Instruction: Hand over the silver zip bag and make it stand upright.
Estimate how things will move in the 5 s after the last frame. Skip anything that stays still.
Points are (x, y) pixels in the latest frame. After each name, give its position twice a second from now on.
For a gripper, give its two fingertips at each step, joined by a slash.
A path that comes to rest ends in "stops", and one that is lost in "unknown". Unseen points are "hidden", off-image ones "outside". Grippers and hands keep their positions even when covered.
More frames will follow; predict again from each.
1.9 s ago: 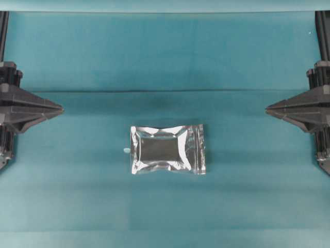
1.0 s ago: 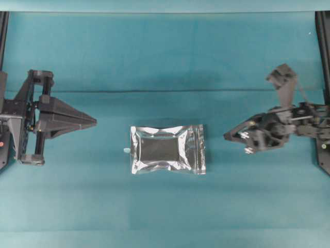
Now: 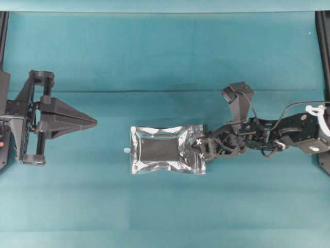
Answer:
silver zip bag: (168, 149) (165, 150) (164, 150) (171, 131) (175, 137) (172, 137) (169, 137) (167, 139) (166, 139) (164, 138) (164, 138)
left gripper: (97, 121)/(97, 124) (96, 122)/(96, 124) (96, 122)/(96, 124) (91, 121)/(91, 124) (86, 109)/(85, 136) (88, 112)/(87, 138) (90, 115)/(90, 139) (95, 114)/(95, 138) (137, 120)/(139, 145) (144, 125)/(146, 148) (145, 130)/(152, 159)
right gripper: (190, 145)/(191, 147) (187, 144)/(188, 146) (184, 143)/(185, 145) (172, 129)/(173, 132) (175, 131)/(175, 134) (173, 132)/(173, 135) (171, 132)/(171, 135) (170, 135)/(170, 138) (170, 135)/(170, 138) (167, 135)/(167, 138) (165, 134)/(165, 137)

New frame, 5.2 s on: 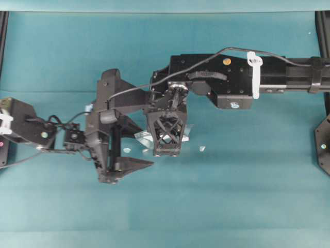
left gripper: (144, 131)/(154, 163) (154, 128)/(159, 151) (156, 129)/(161, 149) (155, 128)/(161, 145) stops
right gripper: (165, 134)/(165, 137) (165, 134)/(165, 137) (164, 134)/(164, 137) (164, 133)/(164, 138) (165, 129)/(165, 142) (163, 117)/(163, 139) (174, 100)/(172, 129) (195, 94)/(190, 123) (213, 95)/(208, 122) (222, 95)/(218, 123) (221, 95)/(217, 122)

